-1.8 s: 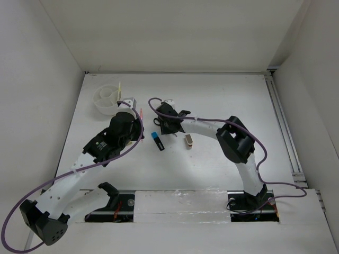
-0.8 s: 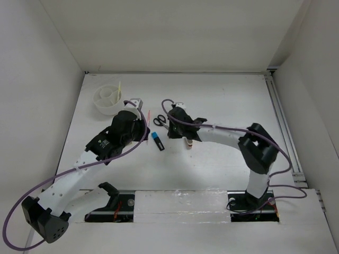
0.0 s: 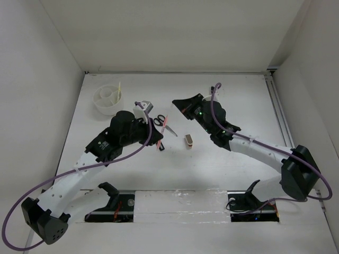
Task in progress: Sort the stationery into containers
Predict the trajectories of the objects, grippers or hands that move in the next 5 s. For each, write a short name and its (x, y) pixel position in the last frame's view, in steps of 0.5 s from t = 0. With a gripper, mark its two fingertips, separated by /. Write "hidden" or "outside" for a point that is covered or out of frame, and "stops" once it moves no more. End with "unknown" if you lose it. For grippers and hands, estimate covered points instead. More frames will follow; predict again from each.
thin pink pen: (162, 132) (162, 131) (162, 131) (161, 131) (160, 131) (160, 130) (160, 130) (159, 130) (157, 131) (154, 132) (153, 128)
clear pen cap: (172, 105) (171, 107) (168, 108) (167, 110) (166, 111) (165, 111) (164, 111) (163, 112) (161, 115) (158, 117) (155, 113)
robot's left gripper: (161, 135)/(162, 135) (161, 134)/(162, 135) (161, 134)/(162, 135) (160, 133)/(161, 134) (159, 133)/(161, 134) (159, 133)/(161, 133) (158, 133)/(160, 134) (158, 133)/(159, 133) (157, 133)/(158, 134) (154, 134)/(155, 134) (151, 135)/(153, 135)
robot's right gripper: (174, 101)/(174, 101) (173, 102)/(173, 102) (169, 104)/(169, 104) (170, 105)/(170, 105) (168, 106)/(168, 106) (167, 105)/(167, 105) (165, 107)/(165, 107) (166, 107)/(166, 107) (161, 111)/(161, 111) (158, 113)/(158, 113) (154, 115)/(154, 115)

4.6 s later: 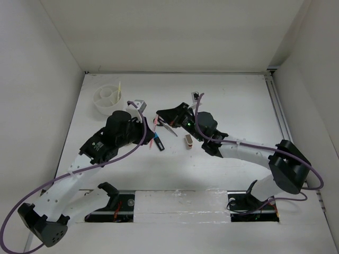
thin pink pen: (154, 132) (153, 127) (152, 121) (151, 117) hidden hidden hidden hidden hidden (116, 93) (116, 93)
clear pen cap: (157, 117) (155, 112) (153, 107) (151, 102) hidden hidden hidden hidden hidden (116, 83) hidden
robot's left gripper: (152, 133)/(154, 133) (151, 136)/(152, 136) (150, 134)/(152, 134) (150, 120)/(151, 120) (119, 93)/(121, 93) (116, 85)/(118, 85) (115, 89)/(117, 89) (114, 90)/(116, 90) (111, 91)/(123, 90) (100, 59)/(123, 54) (118, 85)/(138, 80)
robot's right gripper: (157, 113)/(157, 113) (152, 117)/(152, 117) (151, 116)/(153, 116) (158, 116)/(166, 115) (184, 117)/(191, 117) (193, 125)/(201, 123) (193, 127)/(201, 126) (195, 128)/(204, 126) (195, 129)/(204, 127) (192, 125)/(205, 124) (186, 127)/(202, 126)

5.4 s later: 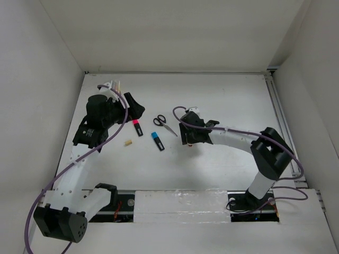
mini stapler: (189, 141) hidden hidden hidden (159, 117) (158, 120) (154, 122) hidden hidden hidden (136, 80)
robot's left gripper: (126, 112)/(144, 108) (128, 111)/(145, 108) (147, 125)/(160, 123) (154, 124)/(163, 124) (151, 123)/(160, 122) (146, 116)/(156, 113) (147, 113)/(155, 110) (149, 113)/(155, 111) (151, 112)/(154, 110) (149, 111)/(152, 110) (132, 80)/(137, 79)
robot's right gripper: (185, 140)/(198, 138) (185, 143)/(190, 142) (163, 131)/(168, 130) (151, 131)/(154, 128) (154, 124)/(158, 121) (150, 133)/(154, 130) (151, 127)/(155, 124) (148, 119)/(153, 117) (148, 116)/(153, 114) (141, 121)/(157, 112) (157, 126)/(173, 117)

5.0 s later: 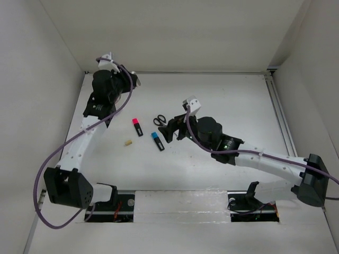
clear pen cap: hidden (116, 83) (116, 83) (116, 83) (116, 83) (116, 83) (116, 83) (116, 83) (117, 84) (119, 89) (120, 90)
mini stapler: (136, 80) hidden hidden hidden hidden hidden hidden hidden hidden (114, 94) (114, 94)
robot's left gripper: (130, 77)/(135, 76) (107, 51)/(112, 51) (109, 65)/(114, 65) (106, 74)/(110, 74) (106, 77)/(111, 77) (106, 77)/(111, 77) (106, 78)/(110, 77) (107, 82)/(111, 81) (105, 83)/(114, 82) (101, 75)/(119, 73) (83, 48)/(102, 36)
robot's right gripper: (159, 127)/(174, 117) (173, 143)/(185, 132) (166, 155)/(177, 143) (163, 159)/(173, 147) (162, 161)/(172, 149) (162, 162)/(172, 149) (162, 161)/(172, 149) (162, 162)/(172, 149) (162, 162)/(172, 149) (159, 159)/(170, 147) (153, 149)/(168, 139)

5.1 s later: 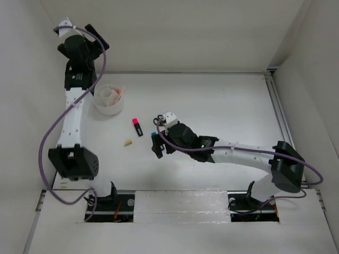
small tan eraser: (128, 142) (128, 142) (128, 142) hidden hidden hidden hidden (169, 115) (156, 122) (147, 124) (141, 126)
robot's left gripper: (81, 50)/(100, 37) (77, 99)/(93, 84) (88, 126)/(104, 111) (79, 131)/(93, 113) (79, 129)/(93, 111) (80, 128)/(94, 110) (103, 120)/(118, 108) (139, 123)/(144, 117) (142, 119)/(141, 115) (143, 123)/(140, 118) (143, 122)/(141, 119)
robot's right gripper: (153, 147)/(168, 138) (154, 143)/(170, 134) (144, 141)/(155, 134) (124, 141)/(135, 135) (125, 143)/(134, 138) (127, 143)/(132, 140) (150, 130)/(155, 127) (166, 118)/(169, 114) (154, 125)/(155, 118) (144, 122)/(144, 115) (140, 130)/(140, 123)

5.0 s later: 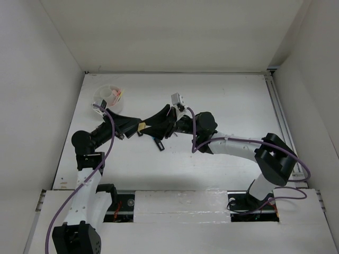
robot's left gripper: (143, 122)/(141, 119) (143, 123)/(141, 120) (143, 122)/(142, 121) (143, 116)/(142, 115) (121, 88)/(122, 87) (102, 81)/(104, 80) (96, 71)/(98, 71) (90, 80)/(92, 80) (96, 84)/(98, 84) stops
robot's right gripper: (140, 130)/(140, 123) (139, 128)/(139, 121) (139, 126)/(139, 119) (143, 131)/(144, 112) (157, 125)/(164, 107) (170, 139)/(177, 119) (176, 156)/(180, 135) (176, 160)/(180, 139) stops

